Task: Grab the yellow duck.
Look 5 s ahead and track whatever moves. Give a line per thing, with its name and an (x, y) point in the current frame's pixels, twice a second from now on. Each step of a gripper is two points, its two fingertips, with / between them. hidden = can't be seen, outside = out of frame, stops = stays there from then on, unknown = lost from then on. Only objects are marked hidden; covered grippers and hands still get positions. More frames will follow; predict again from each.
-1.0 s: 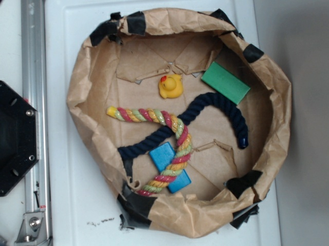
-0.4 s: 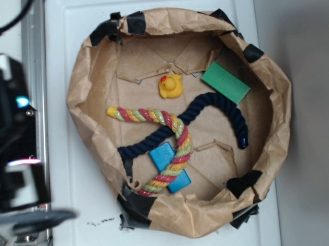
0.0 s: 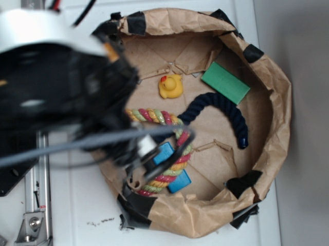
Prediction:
yellow rubber duck: (171, 86) (171, 86) (171, 86) (171, 86) (171, 86) (165, 86) (133, 86) (132, 94) stops
black robot gripper: (146, 153)/(111, 123) (154, 135)/(123, 106) (161, 117)/(135, 89) (169, 101)/(147, 73) (179, 90)/(156, 63) (186, 93)/(161, 64) (181, 111)/(157, 80) (176, 105)/(165, 90) (174, 103)/(166, 92) (160, 94)/(142, 68) (156, 108)/(132, 78)

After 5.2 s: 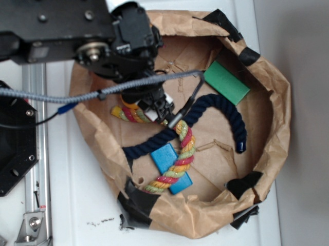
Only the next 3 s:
yellow rubber duck: (132, 95) hidden hidden (132, 95) (132, 95) (138, 99) hidden
multicolored rope: (166, 146) (166, 146) (166, 146) (167, 148) (168, 152) (166, 154) (167, 155)
black robot gripper: (156, 116)/(130, 85) (150, 124)/(124, 93) (153, 111)/(124, 84) (160, 107)/(128, 82) (161, 119)/(130, 92) (160, 117)/(139, 94) (179, 122)/(160, 99)

